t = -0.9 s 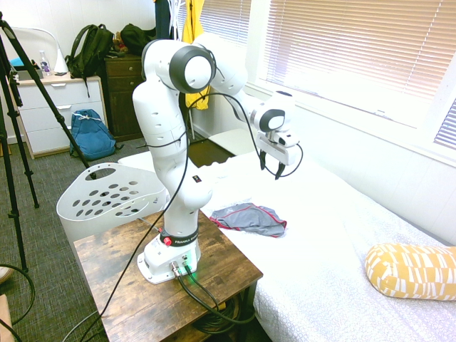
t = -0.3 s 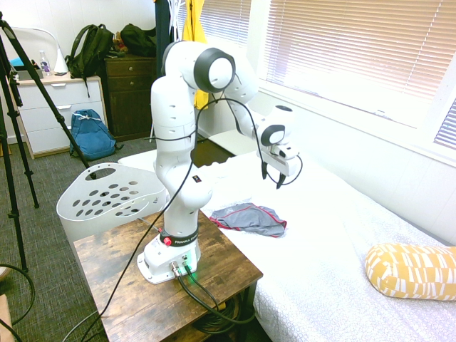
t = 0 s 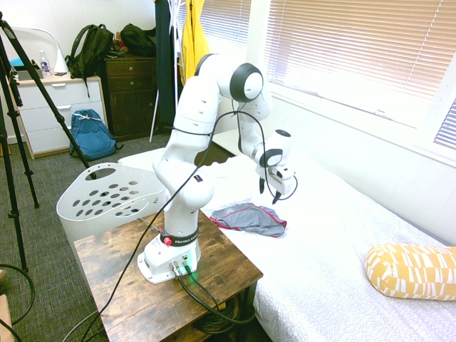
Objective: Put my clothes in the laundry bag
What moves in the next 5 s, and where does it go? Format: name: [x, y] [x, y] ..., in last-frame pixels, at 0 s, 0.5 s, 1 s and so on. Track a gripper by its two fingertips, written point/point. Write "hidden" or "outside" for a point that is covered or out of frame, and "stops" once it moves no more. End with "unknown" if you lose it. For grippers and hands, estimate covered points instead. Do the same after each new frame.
grey garment with red trim: [249, 219] [249, 219] [249, 219] [249, 219] [249, 219] [249, 220] [249, 220] [255, 211] [263, 199] [236, 169] [208, 139]
white gripper with black fingers: [261, 194]/[273, 204] [255, 207]/[266, 217] [250, 210]/[261, 219] [249, 214]/[260, 223] [249, 217]/[259, 227] [251, 218]/[258, 226] [253, 220]/[257, 225] [260, 197]/[262, 201] [266, 170]/[269, 173] [237, 138]/[241, 139] [208, 105]/[213, 106]

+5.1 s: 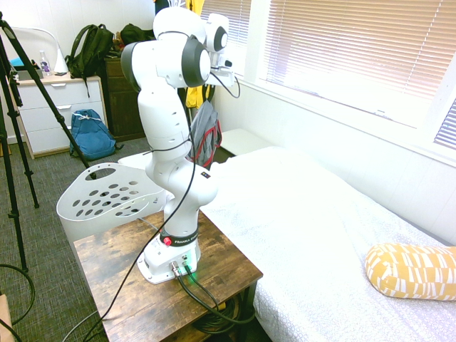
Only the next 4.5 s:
grey garment with red trim: [204, 135] [169, 127] [142, 127] [139, 150] [139, 177] [133, 187] hidden hidden hidden hidden
white gripper with black fingers: [204, 100]/[209, 101] [169, 96]/[174, 96] [145, 92]/[149, 93] [138, 117]/[143, 118] [135, 145]/[139, 147] [131, 158]/[137, 161] [130, 165]/[147, 175] [154, 158]/[171, 168] [206, 151]/[222, 158] [232, 152]/[248, 159]

